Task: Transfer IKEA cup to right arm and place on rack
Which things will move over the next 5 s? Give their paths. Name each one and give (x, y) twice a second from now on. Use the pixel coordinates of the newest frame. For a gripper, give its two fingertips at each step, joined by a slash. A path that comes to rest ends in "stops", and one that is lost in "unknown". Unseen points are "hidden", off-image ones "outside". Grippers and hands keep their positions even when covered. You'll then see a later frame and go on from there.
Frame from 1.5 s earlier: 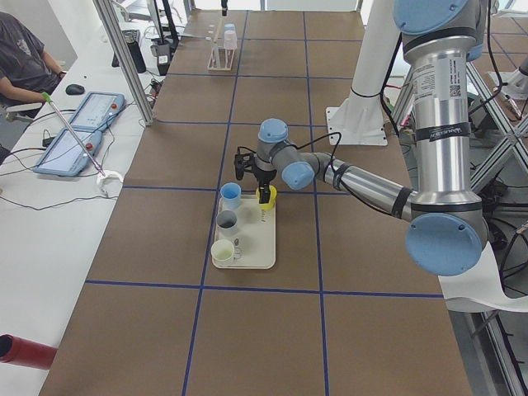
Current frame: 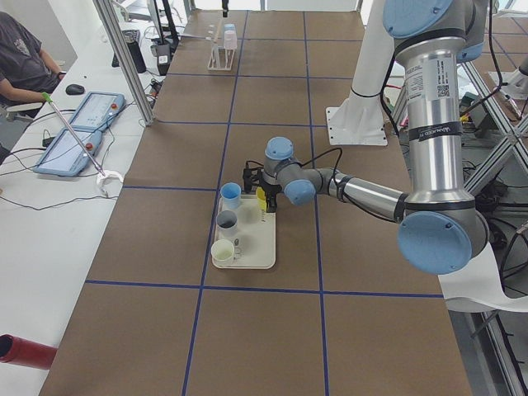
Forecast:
yellow cup: (266, 198) (260, 189) (254, 179) (248, 170) (242, 148) (235, 126) (229, 103) (240, 92) (255, 84) (270, 75) (278, 71)
robot's left gripper: (269, 213)/(267, 195) (268, 204)/(267, 203) (268, 193)/(268, 193) (255, 178)/(255, 178) (224, 163)/(224, 162) (214, 131)/(214, 130) (231, 112)/(231, 111) (245, 104)/(245, 104) (260, 93)/(260, 92) (273, 85)/(272, 84) (281, 75)/(281, 75)
robot's right gripper: (226, 19)/(227, 13) (226, 19)/(227, 13) (226, 19)/(227, 13) (227, 20)/(228, 14) (231, 24)/(233, 17) (233, 29)/(236, 25) (237, 31)/(241, 34) (246, 39)/(249, 46) (256, 41)/(258, 52) (268, 43)/(269, 59) (268, 36)/(270, 55)

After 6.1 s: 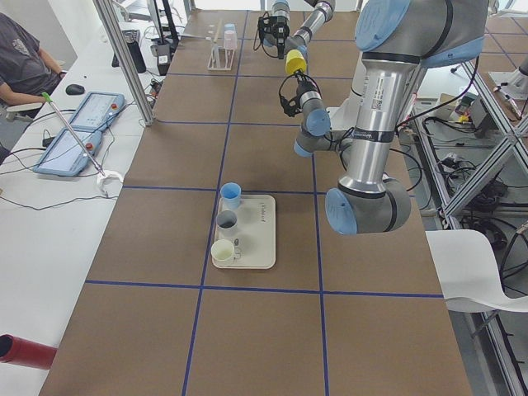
robot's left gripper: (299, 71)/(299, 71) (298, 68)/(298, 68) (296, 66)/(296, 66) (296, 66)/(296, 65) (296, 65)/(296, 65) (296, 63)/(296, 63) stops

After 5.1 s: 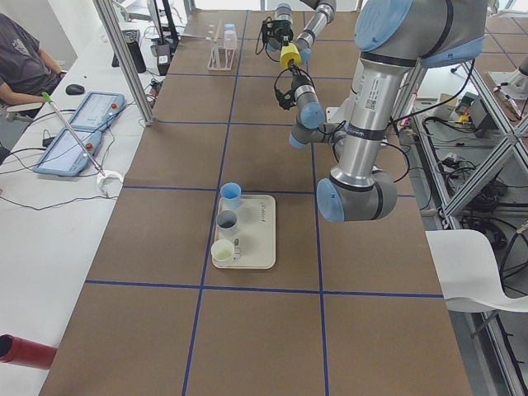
yellow cup: (290, 56) (284, 54) (278, 52) (265, 44) (251, 34) (239, 26) (236, 28) (233, 29) (232, 27) (233, 24) (237, 22)
robot's left gripper: (296, 69)/(292, 61) (296, 74)/(287, 58) (286, 75)/(277, 58) (276, 82)/(269, 64) (273, 87)/(267, 68) (260, 90)/(257, 69) (252, 90)/(253, 67) (237, 103)/(240, 82) (232, 110)/(235, 89) (227, 113)/(231, 92) (220, 123)/(225, 104)
robot's right gripper: (285, 47)/(285, 61) (285, 46)/(284, 60) (275, 43)/(275, 56) (254, 32)/(254, 44) (241, 23)/(242, 32) (235, 18)/(236, 24) (234, 22)/(236, 27) (232, 25)/(234, 29) (222, 23)/(225, 25) (223, 20)/(224, 18) (237, 22)/(237, 17)

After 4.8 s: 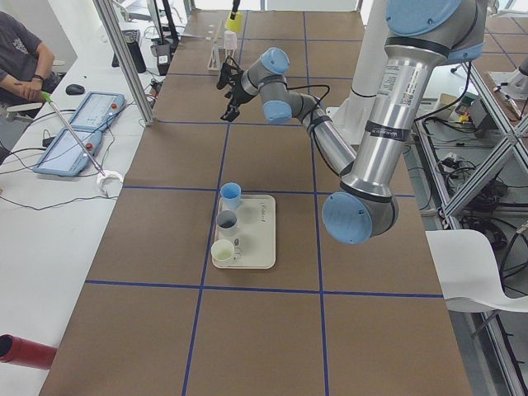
yellow cup: (233, 21) (241, 22) (248, 22) (241, 25) (235, 27) (232, 27) (228, 28) (227, 31) stops
robot's left gripper: (223, 118)/(227, 98) (218, 131)/(224, 114) (213, 143)/(220, 125) (210, 146)/(217, 128) stops
robot's right gripper: (232, 20)/(232, 16) (243, 23)/(243, 18) (246, 23)/(246, 16) (239, 25)/(239, 18) (232, 28)/(232, 22) (226, 29)/(227, 23) (224, 28)/(224, 22) (225, 32)/(225, 26) stops

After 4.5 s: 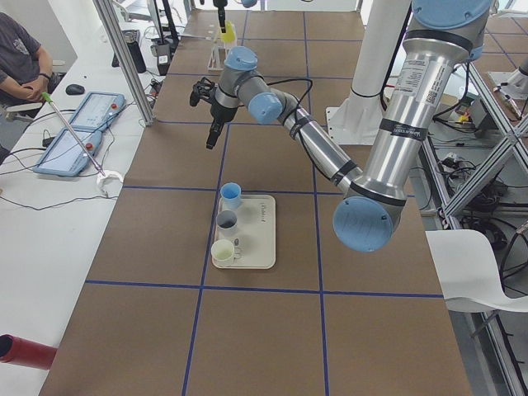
yellow cup: (228, 32) (224, 32) (224, 33) (224, 34) (226, 36) (227, 38) (228, 39) (228, 44) stops
robot's left gripper: (209, 148)/(216, 131) (209, 148)/(217, 131) (210, 147)/(217, 130) (210, 147)/(217, 129) (210, 147)/(217, 129) (210, 146)/(217, 129) (210, 146)/(217, 129) (210, 146)/(217, 129) (210, 147)/(217, 130) (212, 162)/(220, 145) (209, 194)/(219, 175)

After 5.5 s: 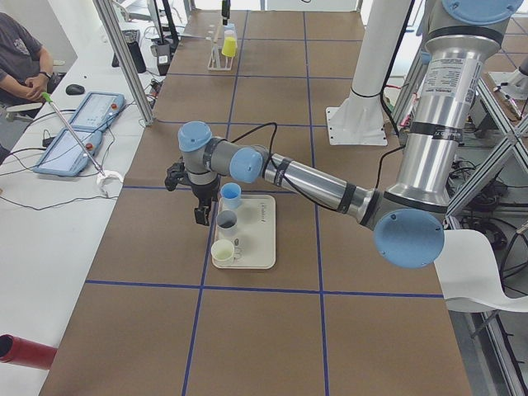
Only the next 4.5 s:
pale cream cup: (223, 252) (223, 252) (223, 252) (223, 252) hidden hidden hidden hidden hidden (172, 243)
robot's left gripper: (207, 223)/(216, 201) (200, 255)/(209, 231) (203, 273)/(211, 248) (208, 277)/(214, 251) (213, 275)/(217, 250) (218, 274)/(223, 249) (221, 270)/(225, 255) (224, 253)/(224, 252) (209, 254)/(209, 254) (184, 259)/(184, 258)
robot's right gripper: (226, 26)/(227, 20) (230, 27)/(233, 22) (233, 28)/(236, 23) stops

